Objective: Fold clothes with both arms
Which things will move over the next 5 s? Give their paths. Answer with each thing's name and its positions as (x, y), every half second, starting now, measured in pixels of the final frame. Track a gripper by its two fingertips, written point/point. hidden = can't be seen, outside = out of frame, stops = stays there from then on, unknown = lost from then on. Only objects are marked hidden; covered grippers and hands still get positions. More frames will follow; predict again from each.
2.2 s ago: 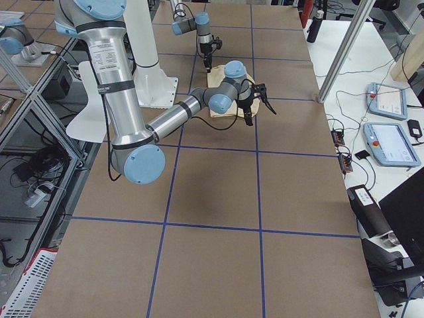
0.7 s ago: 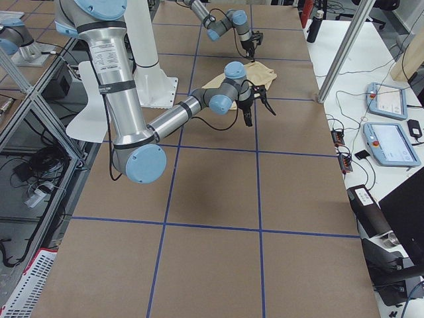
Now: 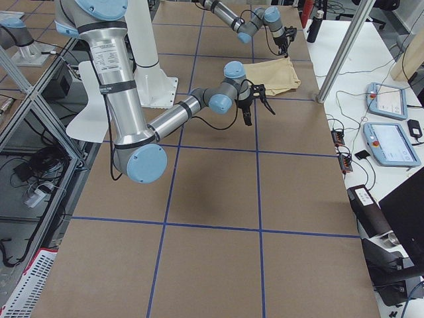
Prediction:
pale yellow shirt: (264, 78) (263, 79) (263, 79) (263, 79) (263, 79) (263, 79) (263, 79) (261, 81) (251, 89) (247, 92) (243, 94)
robot's left gripper: (287, 57)/(287, 57) (282, 52)/(279, 58) (279, 48)/(274, 57) stops
robot's right gripper: (248, 110)/(250, 124) (253, 94)/(252, 106) (254, 85)/(252, 94) (252, 89)/(250, 94) (250, 92)/(249, 96) (248, 94)/(248, 96) (248, 94)/(247, 95) (245, 96)/(245, 96) (227, 102)/(227, 102) (220, 105)/(220, 105) (223, 105)/(223, 106)

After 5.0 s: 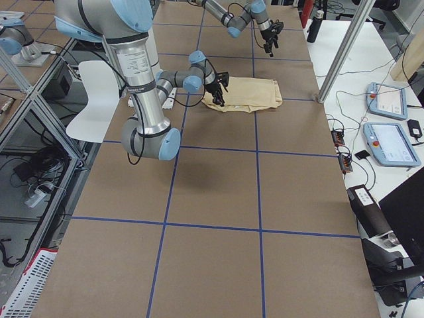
robot's right gripper: (223, 104)/(223, 106) (233, 91)/(231, 100) (239, 94)/(237, 102) (241, 97)/(240, 104) (241, 100)/(240, 107) (242, 103)/(241, 109) (244, 112)/(244, 117) (243, 114)/(243, 120) (249, 98)/(249, 106) (259, 98)/(258, 106) (263, 108)/(264, 115)

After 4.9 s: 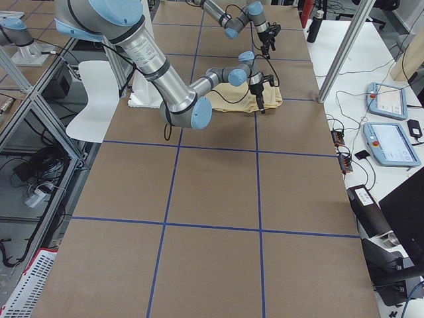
robot's left gripper: (274, 52)/(269, 60) (274, 52)/(269, 60) (273, 52)/(269, 59) (251, 56)/(248, 61) (227, 65)/(225, 70) (218, 71)/(216, 76) (214, 74)/(213, 78) (213, 76)/(212, 79) (213, 77)/(212, 81) (211, 80)/(211, 80) (210, 80)/(210, 80)
robot's right gripper: (263, 105)/(263, 113) (265, 116)/(267, 122) (262, 103)/(264, 112) (241, 95)/(241, 107) (228, 96)/(226, 109) (224, 100)/(223, 113) stops

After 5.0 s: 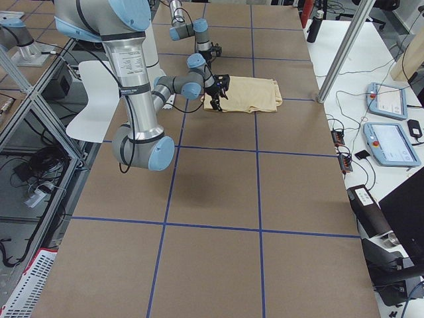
pale yellow shirt: (242, 94) (242, 94) (242, 94) (242, 94) (242, 94) (242, 94) (236, 93) (230, 92) (228, 91) (233, 92) (239, 92)
robot's left gripper: (210, 80)/(210, 80) (210, 79)/(210, 80) (210, 79)/(210, 79) (210, 79)/(210, 79) (210, 79)/(210, 79) (210, 79)/(210, 79) (206, 74)/(206, 74) (195, 60)/(195, 60) (204, 62)/(204, 62) (228, 61)/(228, 61) (248, 69)/(248, 69)
robot's right gripper: (223, 98)/(221, 111) (226, 100)/(223, 110) (226, 105)/(224, 112) (225, 106)/(223, 112) (223, 107)/(222, 110) (223, 108)/(223, 108) (219, 102)/(219, 103) (209, 96)/(208, 97) (220, 95)/(220, 95) (235, 97)/(235, 98) (242, 102)/(241, 103)

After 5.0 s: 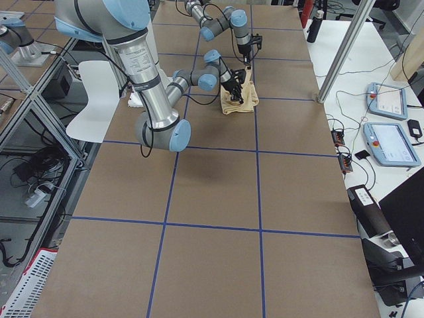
pale yellow shirt: (239, 92) (241, 93) (242, 93) (242, 93) (242, 93) (244, 93) (247, 93) stops
robot's left gripper: (248, 69)/(248, 69) (261, 69)/(260, 72) (267, 49)/(261, 57) (266, 44)/(260, 52) (266, 44)/(260, 51) (266, 43)/(260, 51) (266, 43)/(260, 51) (265, 42)/(259, 50) (265, 42)/(258, 50) (259, 31)/(252, 39) (259, 1)/(251, 9)
robot's right gripper: (242, 102)/(242, 103) (249, 101)/(249, 104) (251, 82)/(249, 92) (240, 77)/(236, 86) (236, 80)/(230, 87) (237, 86)/(234, 90) (249, 91)/(249, 91) (271, 87)/(271, 87) (266, 76)/(265, 85) (260, 82)/(260, 93) (254, 119)/(260, 134)

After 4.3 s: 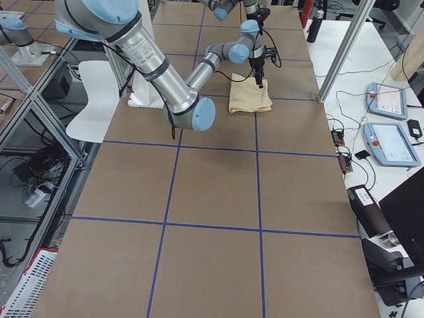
robot's left gripper: (262, 37)/(255, 45) (258, 11)/(251, 19) outside outside outside outside outside stops
robot's right gripper: (262, 77)/(261, 87) (257, 102)/(260, 116) (239, 163)/(246, 181) (207, 204)/(207, 227) (208, 205)/(210, 228) stops

